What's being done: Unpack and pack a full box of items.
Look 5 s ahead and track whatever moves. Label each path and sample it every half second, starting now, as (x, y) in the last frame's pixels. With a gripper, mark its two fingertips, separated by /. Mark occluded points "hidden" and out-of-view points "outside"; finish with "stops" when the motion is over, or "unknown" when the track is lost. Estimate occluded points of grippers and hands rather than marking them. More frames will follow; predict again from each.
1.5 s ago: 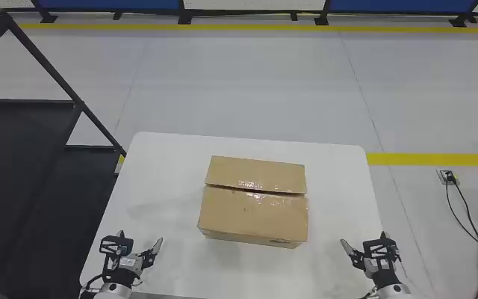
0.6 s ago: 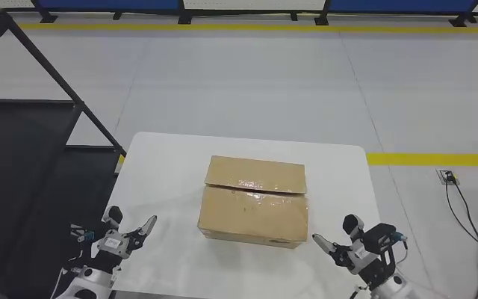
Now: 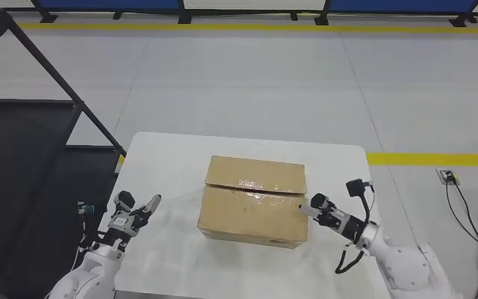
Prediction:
robot's left gripper: (125, 194)/(161, 197) (131, 193)/(168, 200) (160, 200)/(195, 224) (174, 218)/(203, 252) (175, 218)/(204, 252) (175, 219)/(205, 253) (175, 220)/(205, 254) (173, 223)/(205, 257) (174, 225)/(205, 259) (156, 214)/(191, 246) (125, 210)/(161, 234)
robot's right gripper: (300, 207)/(314, 199) (322, 227)/(307, 209) (307, 274)/(297, 238) (308, 234)/(301, 223) (300, 208)/(297, 213) (297, 166)/(292, 182) (298, 154)/(290, 172) (289, 118)/(288, 142) (276, 122)/(289, 146) (259, 146)/(263, 163) (234, 169)/(251, 185)

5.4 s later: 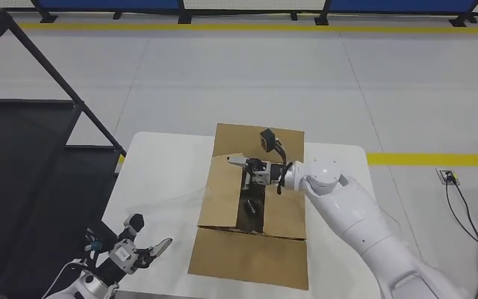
robot's left gripper: (137, 214)/(172, 242) (161, 205)/(202, 232) (160, 197)/(202, 212) (118, 203)/(160, 204) (116, 203)/(157, 207) (152, 207)/(194, 228) (166, 209)/(206, 236) (157, 195)/(200, 207) (127, 202)/(168, 205) (126, 207)/(167, 210) (115, 200)/(159, 204)
robot's right gripper: (229, 157)/(237, 180) (212, 142)/(215, 168) (199, 149)/(203, 178) (233, 133)/(227, 160) (261, 127)/(250, 153) (242, 153)/(251, 175) (220, 146)/(226, 170) (196, 149)/(202, 174) (234, 136)/(226, 159) (269, 129)/(251, 152) (284, 132)/(262, 153)

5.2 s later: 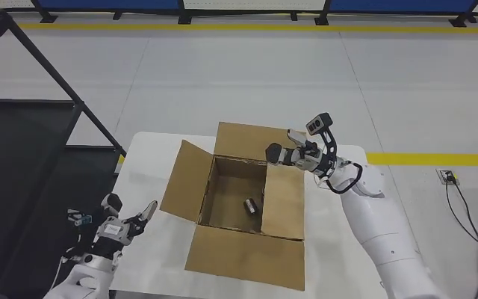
robot's left gripper: (111, 196)/(158, 203) (186, 193)/(225, 222) (206, 194)/(242, 217) (246, 206)/(272, 213) (269, 202)/(295, 206) (292, 196)/(327, 216) (316, 206)/(356, 230) (325, 208)/(367, 228) (314, 181)/(358, 210) (168, 171)/(187, 190) (99, 202)/(94, 218)
robot's right gripper: (291, 131)/(266, 152) (341, 141)/(310, 153) (366, 146)/(331, 156) (383, 158)/(349, 166) (414, 163)/(373, 168) (447, 168)/(397, 169) outside/(434, 181) outside/(435, 184) outside/(426, 170) (347, 168)/(334, 164) (258, 196)/(284, 180)

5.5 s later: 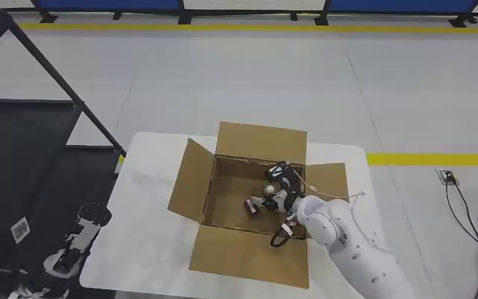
blue and silver can: (269, 195) (295, 172) (321, 149) (346, 136) (363, 161) (381, 186) (371, 201) (349, 207) (352, 208) (353, 208) (348, 211)
robot's left gripper: (101, 205)/(94, 226) (95, 207)/(85, 228) (103, 203)/(96, 221) (123, 200)/(121, 216) (136, 196)/(138, 210) (141, 198)/(144, 212) (147, 195)/(152, 208) (140, 198)/(143, 211) (139, 198)/(142, 211) (139, 197)/(142, 209) (132, 198)/(134, 210)
robot's right gripper: (250, 200)/(283, 182) (256, 196)/(282, 185) (257, 182)/(266, 178) (359, 130)/(369, 131) (384, 148)/(392, 152) (388, 172)/(399, 174) (373, 206)/(384, 204) (348, 205)/(358, 202) (348, 209)/(366, 204) (341, 210)/(379, 200) (322, 207)/(360, 193)

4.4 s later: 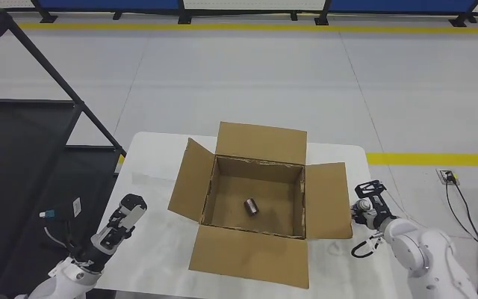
blue and silver can: (354, 207) (349, 210) hidden hidden (334, 218) (332, 221) (332, 221) (332, 221) (332, 222) hidden hidden
robot's left gripper: (139, 197)/(142, 209) (135, 197)/(137, 209) (123, 202)/(121, 215) (122, 203)/(121, 215) (123, 203)/(121, 215) (134, 195)/(134, 206) (130, 197)/(128, 207) (127, 199)/(126, 209) (119, 201)/(115, 212) (101, 218)/(89, 230) (99, 229)/(85, 246)
robot's right gripper: (342, 211)/(376, 202) (328, 207)/(366, 194) (304, 209)/(338, 192) (302, 206)/(334, 190) (306, 211)/(340, 191) (349, 238)/(382, 212) (337, 244)/(365, 210) (326, 240)/(349, 205) (341, 210)/(382, 183) (275, 220)/(312, 180) (230, 200)/(264, 173)

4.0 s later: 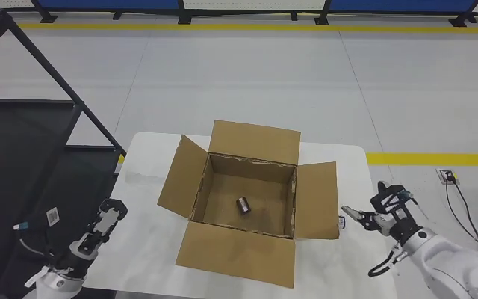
small dark metallic cylinder: (243, 206) (251, 206) (260, 207) (269, 208) (277, 209) (286, 210) (295, 210) (303, 211) (312, 212) (321, 213) (329, 214)
robot's left gripper: (119, 201)/(115, 212) (101, 218)/(89, 230) (99, 229)/(85, 246) (105, 229)/(93, 245) stops
robot's right gripper: (341, 210)/(382, 183) (275, 220)/(312, 180) (230, 200)/(264, 173) (229, 210)/(260, 181) (222, 207)/(256, 188) (223, 208)/(257, 192) (236, 205)/(245, 201) (228, 196)/(234, 193) (228, 186)/(233, 183) (228, 197)/(233, 192) (240, 199)/(246, 194)

